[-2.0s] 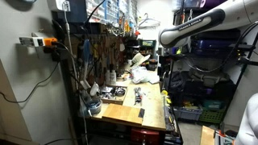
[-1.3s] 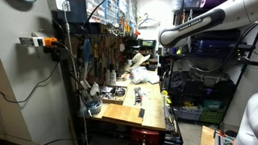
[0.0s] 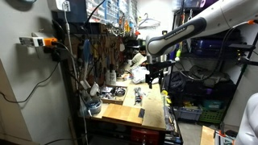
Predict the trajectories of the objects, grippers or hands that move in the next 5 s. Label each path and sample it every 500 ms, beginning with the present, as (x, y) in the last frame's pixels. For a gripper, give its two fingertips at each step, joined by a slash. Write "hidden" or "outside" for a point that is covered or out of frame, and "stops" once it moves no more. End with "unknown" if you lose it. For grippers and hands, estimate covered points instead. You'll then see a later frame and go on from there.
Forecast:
gripper: (160, 84)/(152, 88) (151, 90)/(140, 94) (147, 92)/(136, 95) (141, 93)/(131, 95) (140, 98)/(130, 99) (146, 101)/(135, 103) (147, 101)/(137, 102) (144, 103)/(139, 103) (142, 102)/(139, 102) (139, 101)/(136, 100) (138, 103)/(135, 103)

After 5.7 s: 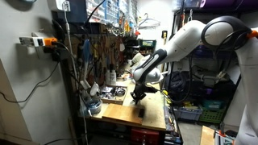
black zip tie: (135, 98) (133, 98) (131, 97) (130, 96) (130, 94) (132, 94) (133, 96) (131, 105) (127, 111) (124, 111) (121, 112)
gripper: (136, 104)/(136, 104) (135, 104)/(135, 104) (135, 103)/(134, 103) (134, 102)/(134, 102) (134, 100)/(134, 100) (138, 102)/(138, 102) (140, 102)/(140, 103) (138, 113)/(138, 113) (138, 119)/(138, 119) (136, 118)/(136, 119) (136, 113)/(132, 117)

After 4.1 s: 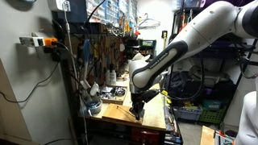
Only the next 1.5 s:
black zip tie: (127, 112) (124, 111) (120, 113) (119, 115)
gripper: (138, 119)/(138, 119) (136, 118)/(135, 119) (137, 110)/(132, 116) (142, 105)/(135, 112)

